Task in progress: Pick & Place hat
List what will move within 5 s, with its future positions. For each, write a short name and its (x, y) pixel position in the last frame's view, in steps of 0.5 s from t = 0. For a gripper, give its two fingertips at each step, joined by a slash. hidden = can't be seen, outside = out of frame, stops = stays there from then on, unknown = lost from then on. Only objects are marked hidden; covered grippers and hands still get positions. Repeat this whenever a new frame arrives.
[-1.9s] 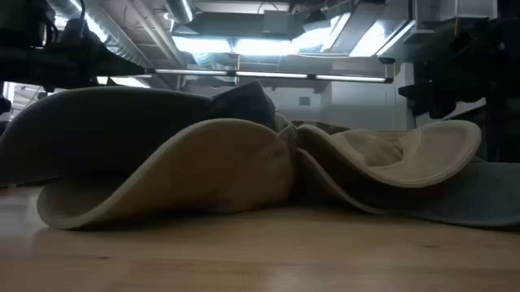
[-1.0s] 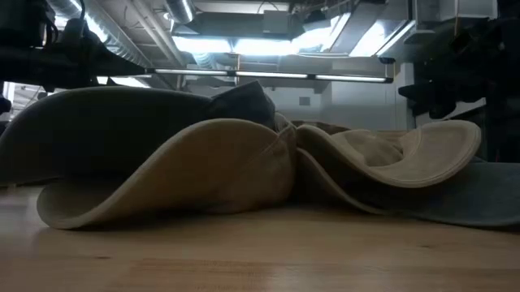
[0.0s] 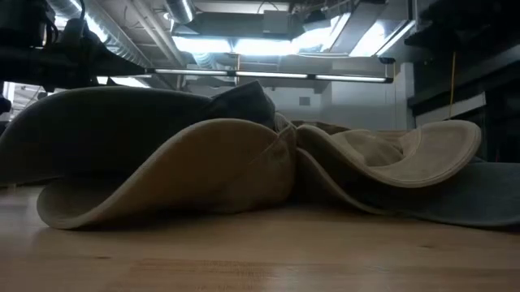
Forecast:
tan baseball cap: (383, 152) (383, 152) (383, 152) (383, 152) (383, 152) (383, 152) (383, 152) (383, 152) (355, 124) (312, 85) (272, 45)
robot's left gripper: (148, 95)/(146, 75) (148, 95)/(146, 75) (148, 95)/(146, 75) (148, 95)/(146, 75) (148, 95)/(146, 75) (148, 95)/(146, 75) (148, 95)/(146, 75) (148, 95)/(146, 75) (148, 95)/(146, 75) (147, 98)/(147, 67) (148, 91)/(147, 58)
robot's right gripper: (415, 23)/(401, 46) outside/(348, 24) outside/(293, 22) outside/(279, 24) (329, 69)/(317, 71) (330, 109)/(316, 105) (323, 135)/(314, 127) (319, 134)/(319, 133) (301, 97)/(301, 97) (279, 18)/(279, 18) outside

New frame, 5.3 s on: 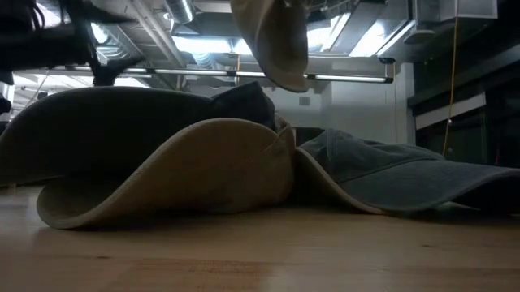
tan baseball cap: (271, 32) (269, 31) (275, 13) (279, 11) (283, 8) (284, 7) (283, 6) (278, 9) (284, 28) (234, 58) (186, 52)
robot's left gripper: (150, 55)/(141, 22) (163, 26)/outside outside outside outside outside outside outside outside (206, 30)/(205, 28) (159, 31)/(160, 28)

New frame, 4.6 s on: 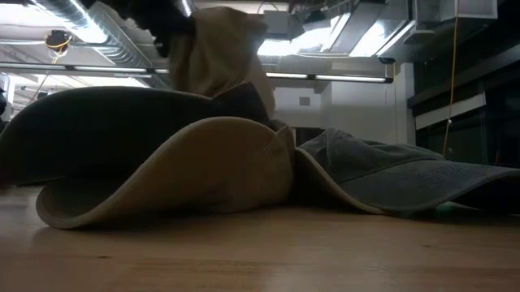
tan baseball cap: (221, 65) (177, 49) (147, 43) (166, 71) (152, 86) (144, 105) (149, 111) (152, 114) hidden hidden hidden
robot's left gripper: (195, 35)/(194, 33) (155, 15)/(155, 12) outside (181, 29)/(181, 27) (167, 48)/(167, 46) (162, 78)/(162, 77) (176, 85)/(177, 83) (170, 94)/(171, 92) (157, 109)/(158, 107) (146, 117)/(147, 116) (144, 113)/(145, 112)

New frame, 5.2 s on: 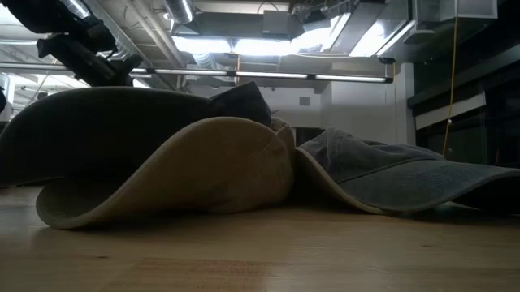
robot's left gripper: (143, 114)/(146, 111) (145, 111)/(154, 101) (148, 99)/(155, 89) (146, 103)/(146, 102) (169, 80)/(169, 80) (157, 108)/(157, 108) (137, 112)/(140, 111) (131, 107)/(143, 100) (132, 108)/(146, 97) (134, 107)/(149, 94) (129, 114)/(135, 110)

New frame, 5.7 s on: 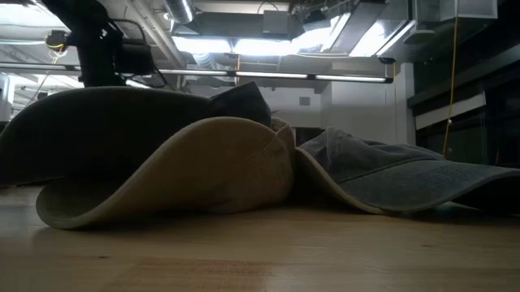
dark grey baseball cap: (134, 133) (134, 133) (134, 133) (134, 133) (134, 133) (134, 132) (135, 129) (142, 120) (179, 78) (216, 29) (193, 21)
robot's left gripper: (112, 149)/(112, 149) (121, 141)/(121, 141) (173, 72)/(172, 65) (197, 52)/(184, 44) (219, 81)/(204, 81) (231, 98)/(218, 101) (252, 100)/(246, 103) (254, 97)/(255, 97) (244, 18)/(245, 17) outside outside
robot's right gripper: outside/(302, 0) outside/(303, 2) outside/(301, 1) outside/(315, 4) (349, 22)/(345, 36) (387, 28)/(379, 43) (375, 33)/(370, 46) (365, 27)/(361, 41) outside/(322, 9) outside outside

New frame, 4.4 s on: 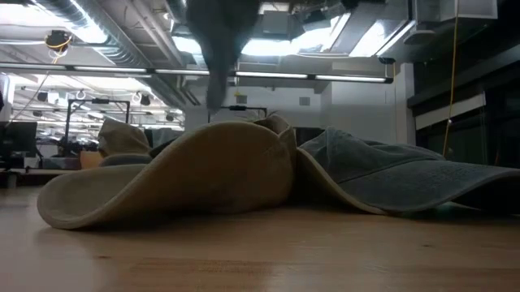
dark grey baseball cap: (221, 31) (197, 23) (174, 15) (184, 5) (171, 8) (191, 16) (305, 42) (358, 52) (340, 59) (343, 75) (368, 92)
robot's right gripper: outside outside outside outside outside outside outside outside outside (350, 4)/(350, 7) (362, 41)/(363, 44)

